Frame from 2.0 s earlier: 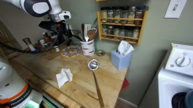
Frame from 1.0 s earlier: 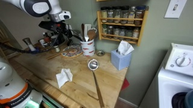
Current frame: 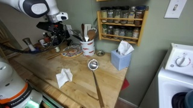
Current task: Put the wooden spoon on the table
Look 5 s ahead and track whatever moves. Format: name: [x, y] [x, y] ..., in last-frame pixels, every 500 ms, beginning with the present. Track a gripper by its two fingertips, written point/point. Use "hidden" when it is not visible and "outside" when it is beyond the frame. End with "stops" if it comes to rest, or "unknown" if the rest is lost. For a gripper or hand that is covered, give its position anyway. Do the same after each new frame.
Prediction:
light wooden spoon: [61, 53] [61, 53] [61, 53] [61, 53] [61, 53] [61, 53] [61, 53] [61, 53] [60, 51] [59, 46] [62, 46]
gripper: [68, 42]/[60, 39] [56, 47]/[50, 45] [52, 49]/[47, 47] [52, 49]/[47, 47] [55, 51]/[50, 49] [57, 54]/[53, 51] [59, 56]/[55, 53] [58, 55]/[57, 54] [57, 53]/[56, 53] [58, 48]/[56, 47] [62, 45]/[60, 45]

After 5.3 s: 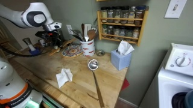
light wooden spoon: [63, 46] [64, 52] [67, 57] [70, 61] [72, 63] [73, 64] [74, 63] [76, 63] [77, 64] stops
gripper: [62, 49]/[60, 48] [63, 54]/[61, 53] [66, 59]/[64, 58] [69, 65]/[67, 64] [72, 67]/[71, 65] [73, 66]/[72, 65] [72, 65]/[71, 63] [75, 64]/[75, 62] [78, 65]/[78, 63] [78, 66]/[78, 61] [73, 59]/[70, 55]

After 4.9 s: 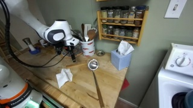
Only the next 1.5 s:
gripper: [75, 62]/[73, 57] [67, 53]/[62, 50] [63, 50]/[57, 48] [63, 50]/[57, 49]

